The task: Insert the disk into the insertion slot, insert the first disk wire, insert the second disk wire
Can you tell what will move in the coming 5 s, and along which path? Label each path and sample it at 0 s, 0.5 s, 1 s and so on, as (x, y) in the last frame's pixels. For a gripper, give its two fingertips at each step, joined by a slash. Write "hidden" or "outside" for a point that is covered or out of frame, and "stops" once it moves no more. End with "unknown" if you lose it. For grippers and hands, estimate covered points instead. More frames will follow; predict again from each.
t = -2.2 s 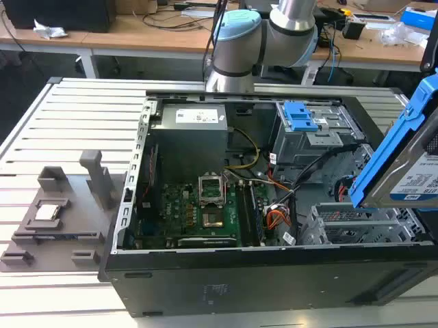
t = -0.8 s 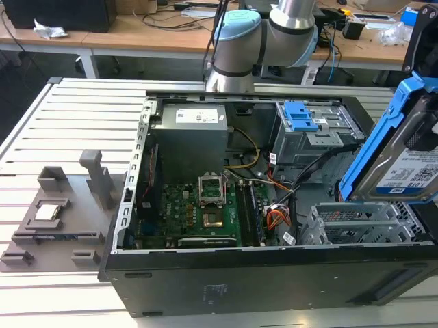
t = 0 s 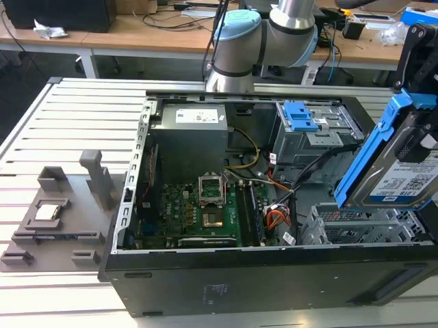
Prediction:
hard disk in blue caddy: (405, 156) (403, 159) (400, 162) (398, 165) (395, 168) (392, 170) (389, 172) (386, 173) (382, 177) (379, 181) (375, 185)
gripper: (397, 136)/(410, 154) (394, 140)/(407, 157) (391, 145)/(403, 162) (388, 149)/(400, 166) (386, 152)/(398, 169) (383, 155)/(394, 173) (379, 155)/(389, 172) (375, 157)/(386, 173) (371, 157)/(381, 173) (368, 160)/(378, 177) (365, 166)/(374, 182)

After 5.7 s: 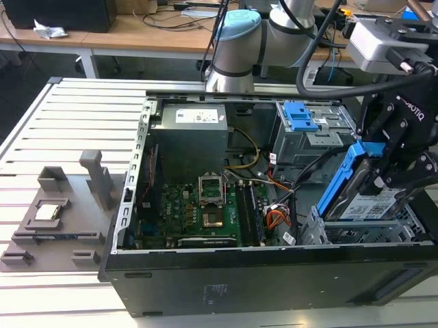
hard disk in blue caddy: (370, 190) (364, 200) (358, 210) (352, 220) (349, 224) stops
gripper: (361, 171)/(370, 187) (360, 169)/(372, 190) (361, 172)/(370, 188) (365, 180)/(365, 180) (365, 180)/(365, 180) (366, 182)/(366, 182) (369, 184)/(370, 185) (372, 187)/(372, 188) (375, 190)/(375, 191) (380, 191)/(380, 191) (380, 191)/(380, 191)

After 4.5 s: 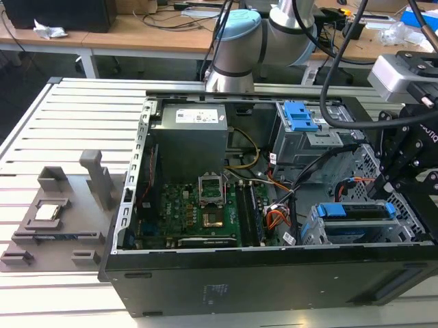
gripper: (380, 191)/(380, 191) (380, 191)/(380, 191) (380, 191)/(380, 191) (377, 187)/(382, 195) (375, 182)/(384, 197) (369, 173)/(378, 188) (365, 166)/(373, 180) (368, 171)/(377, 185) (372, 172)/(381, 186) (376, 173)/(386, 186) (376, 172)/(386, 185)

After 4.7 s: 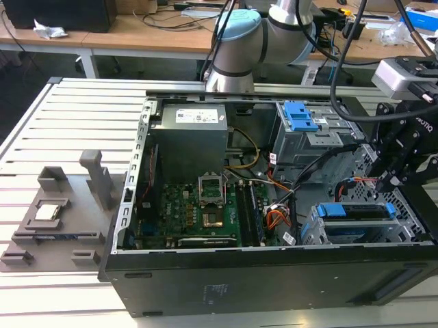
multicoloured disk power cable: (359, 182) (359, 182) (359, 182) (359, 182) (359, 182) (359, 182) (359, 182) (353, 181) (346, 181) stops
gripper: (376, 172)/(386, 185) (376, 173)/(386, 186) (376, 174)/(387, 187) (376, 174)/(388, 187) (376, 174)/(388, 186) (380, 179)/(383, 182) (380, 179)/(383, 182) (375, 179)/(378, 182) (366, 179)/(369, 183) stops

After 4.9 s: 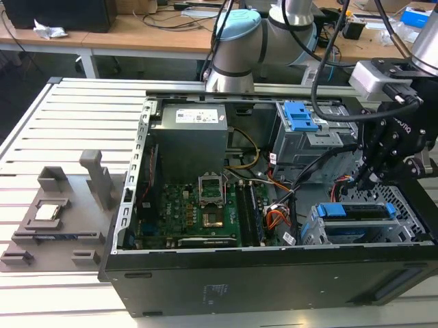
multicoloured disk power cable: (346, 182) (347, 183) (347, 185) (348, 186) (350, 187) (353, 191) stops
gripper: (364, 179)/(366, 182) (365, 180)/(367, 184) (367, 186)/(370, 190) (366, 187)/(368, 191) (368, 191)/(370, 195) (370, 195)/(372, 199) stops

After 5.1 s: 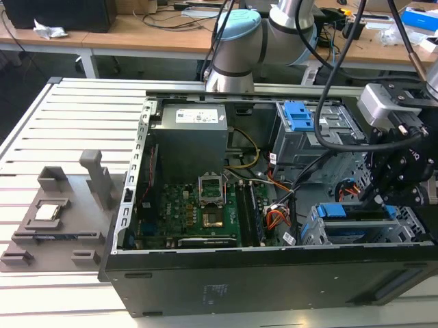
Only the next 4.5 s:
gripper: (370, 198)/(372, 202) (370, 199)/(372, 203) (369, 198)/(373, 206) (374, 189)/(378, 197) (380, 183)/(380, 184) (386, 174)/(386, 175) (386, 174)/(386, 175) (386, 174)/(386, 175) (385, 172)/(388, 177) (382, 169)/(389, 180)

